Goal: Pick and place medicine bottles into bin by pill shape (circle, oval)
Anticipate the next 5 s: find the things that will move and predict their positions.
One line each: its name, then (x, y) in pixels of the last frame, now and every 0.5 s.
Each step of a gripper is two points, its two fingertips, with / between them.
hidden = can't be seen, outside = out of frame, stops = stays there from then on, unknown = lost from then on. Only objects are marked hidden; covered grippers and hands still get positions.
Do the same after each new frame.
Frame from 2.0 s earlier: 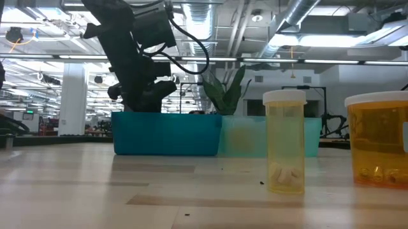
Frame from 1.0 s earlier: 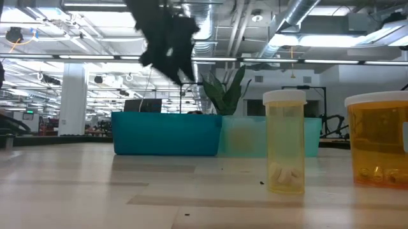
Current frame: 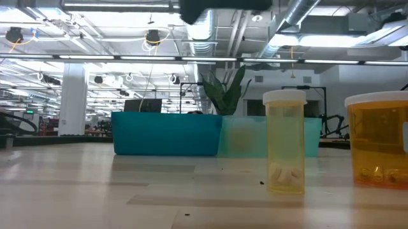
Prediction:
slim pale yellow pill bottle: (285, 142) (285, 142) (284, 142) (286, 142) (279, 100) (237, 35) (203, 29) (195, 69) (190, 104) (187, 122) hidden
robot's left gripper: (273, 3)/outside (314, 92)/(366, 64) (278, 104)/(320, 89) (282, 107)/(304, 100) (295, 69)/(317, 56) (233, 10)/(242, 3) (198, 16)/(204, 13) (200, 61)/(205, 58) (186, 94)/(191, 92) (186, 112)/(191, 112) (184, 119)/(188, 119)
robot's right gripper: outside outside outside outside outside outside outside (321, 8)/(316, 24) (316, 26)/(312, 40) stops

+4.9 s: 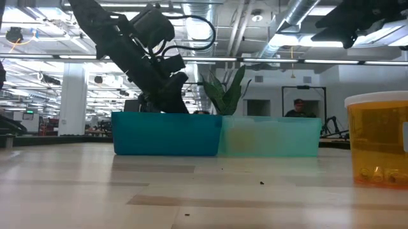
wide amber pill bottle: (385, 140) (385, 140) (385, 140) (385, 140) (385, 140) (385, 140) (385, 140) (385, 140) (383, 140) (384, 140) (385, 123)
robot's left gripper: (184, 118)/(189, 118) (179, 124)/(182, 125) (176, 126)/(182, 126) (184, 110)/(191, 112) (213, 58)/(223, 50) (257, 13)/outside (359, 47)/outside (383, 80)/outside (358, 102)/outside (363, 105)/outside (364, 95)/outside
robot's right gripper: (315, 27)/(311, 40) (315, 27)/(311, 40) (315, 27)/(311, 40) (315, 27)/(311, 40) (315, 27)/(311, 40) (317, 32)/(314, 45) (322, 35)/(317, 49) stops

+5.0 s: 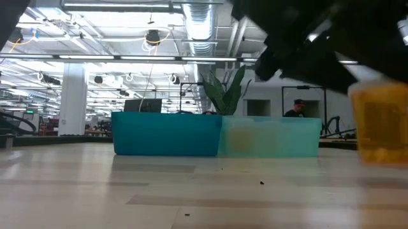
wide amber pill bottle: (385, 123) (335, 76) (293, 83) (291, 114) (286, 130) (285, 133) (284, 135) stops
robot's left gripper: (364, 95)/outside (325, 54)/(349, 45) (287, 68)/(302, 65) (284, 103)/(299, 104) (279, 112)/(295, 113) (280, 117)/(296, 119) (280, 121)/(296, 122) (278, 122)/(300, 123) (288, 81)/(310, 77) (221, 13)/(236, 3) (136, 49)/(145, 35)
robot's right gripper: (324, 35)/(318, 49) (324, 36)/(318, 49) (326, 40)/(320, 53) (328, 44)/(323, 56) (329, 44)/(323, 56) (331, 43)/(325, 55) (334, 38)/(327, 51) (334, 38)/(327, 51) (332, 36)/(326, 49) (328, 27)/(321, 41) (327, 28)/(321, 41)

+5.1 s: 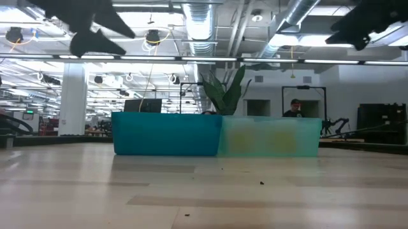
robot's left gripper: (128, 53)/(136, 38) (108, 64)/(114, 51) (103, 71)/(108, 60) (97, 80)/(102, 72) (98, 91)/(102, 83) (98, 83)/(100, 71) (96, 84)/(98, 74) (96, 85)/(98, 74) (96, 85)/(98, 74) (98, 73)/(88, 73) (90, 38)/(67, 32)
robot's right gripper: (331, 29)/(326, 42) (339, 30)/(335, 46) (321, 50)/(318, 66) (320, 64)/(318, 76) (319, 76)/(317, 86) (330, 55)/(323, 63) (324, 60)/(318, 66) stops

